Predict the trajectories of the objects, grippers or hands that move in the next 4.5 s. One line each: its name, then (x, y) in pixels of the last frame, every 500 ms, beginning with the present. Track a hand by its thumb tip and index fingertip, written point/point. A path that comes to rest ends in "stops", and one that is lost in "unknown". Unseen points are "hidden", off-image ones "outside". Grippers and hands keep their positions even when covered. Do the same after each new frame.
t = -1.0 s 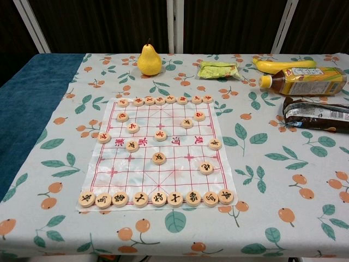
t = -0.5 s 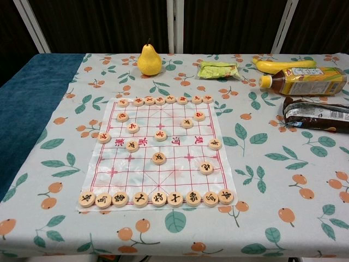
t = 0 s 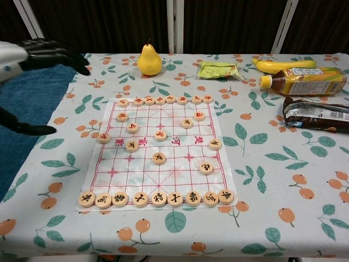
round wooden chess piece with black character: (132, 146) (132, 146) (132, 146) (132, 146) (132, 146) (132, 146) (134, 137) stops
five-fingered robot hand: (56, 130)/(89, 74) (107, 145)/(134, 117) (118, 152)/(137, 131) (128, 154)/(142, 138) (128, 154)/(138, 140) (129, 152)/(136, 140) (131, 143)/(138, 132) (131, 142)/(137, 130) (129, 138)/(143, 118) outside

